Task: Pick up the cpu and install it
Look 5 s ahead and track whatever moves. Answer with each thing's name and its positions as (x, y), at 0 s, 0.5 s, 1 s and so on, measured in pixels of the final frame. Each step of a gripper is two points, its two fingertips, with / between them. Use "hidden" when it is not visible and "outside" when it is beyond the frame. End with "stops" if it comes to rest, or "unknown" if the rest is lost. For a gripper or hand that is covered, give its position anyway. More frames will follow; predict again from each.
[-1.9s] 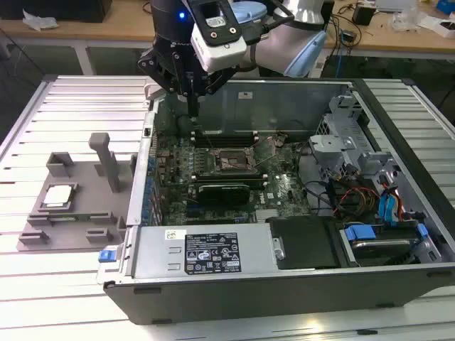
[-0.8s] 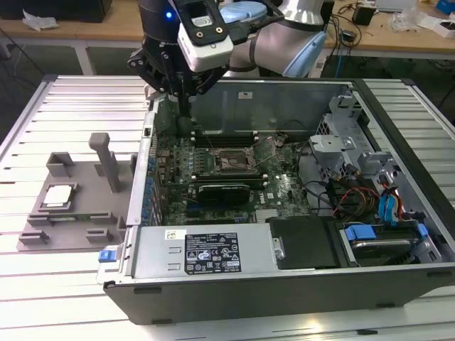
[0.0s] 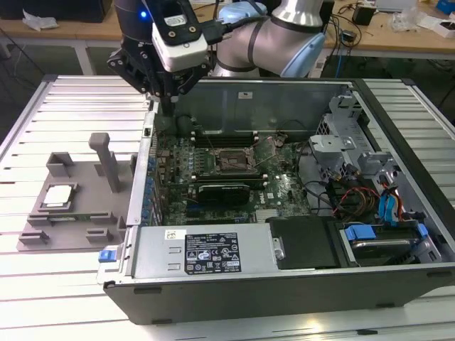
gripper: (174, 120)/(173, 120) (164, 120)/(163, 120) (159, 120)/(159, 120) (154, 120)/(154, 120) (148, 120)/(148, 120) (143, 120)/(142, 120) (134, 120)/(134, 120) (128, 120)/(127, 120) (122, 120)/(122, 120) (117, 120)/(117, 120) (112, 120)/(112, 120)

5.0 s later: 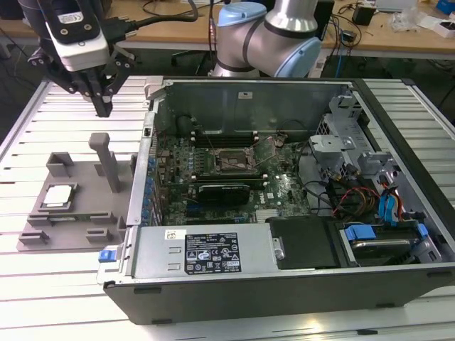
gripper: (112, 120)/(112, 120) (107, 121)/(107, 121) (102, 121)/(102, 121) (97, 121)/(97, 121) (91, 121)/(91, 121) (85, 121)/(84, 121) (78, 121)/(78, 121) (75, 121)/(74, 121) (70, 121)/(70, 121) (66, 121)/(66, 121) (62, 121)/(61, 121)

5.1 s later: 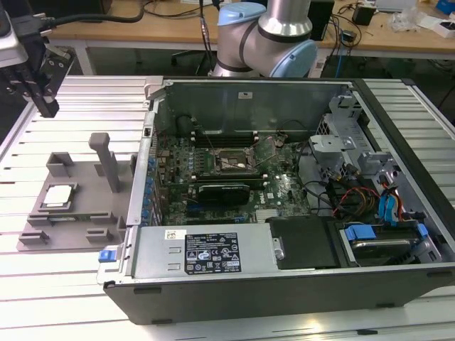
gripper: (61, 121)/(60, 121) (57, 121)/(57, 121) (52, 121)/(51, 121) (46, 122)/(45, 122) (41, 122)/(41, 122) (36, 122)/(35, 122) (30, 122)/(30, 122) (27, 122)/(26, 122) (22, 122)/(22, 122) (18, 122)/(17, 122) (14, 122)/(14, 122)

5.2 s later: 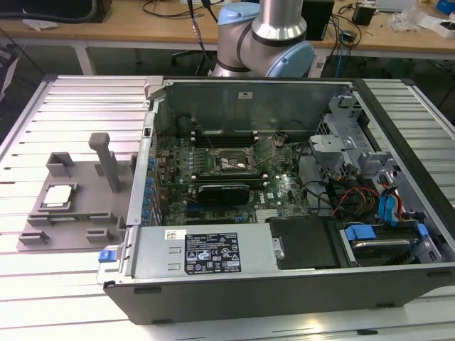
gripper: (11, 122)/(11, 122) (7, 123)/(6, 123) (3, 123)/(2, 123) outside outside outside outside outside outside outside outside

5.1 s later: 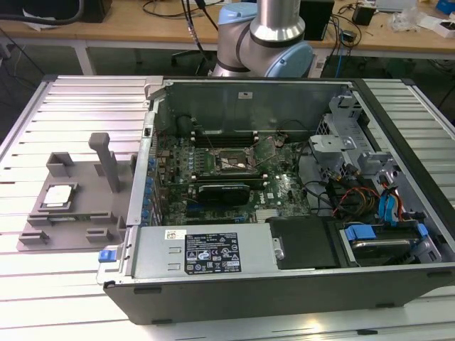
gripper: outside outside outside outside (5, 124)/outside (14, 123)/outside (20, 121)/outside (21, 121)/outside (21, 122)/outside (22, 124)/outside (23, 125)/outside

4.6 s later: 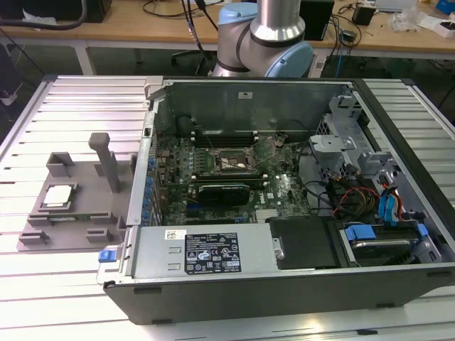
gripper: (22, 124)/outside (23, 126)/outside (24, 127)/outside (25, 128)/outside (25, 129)/outside (26, 130)/outside (26, 131)/outside (27, 132)/outside (28, 134)/outside stops

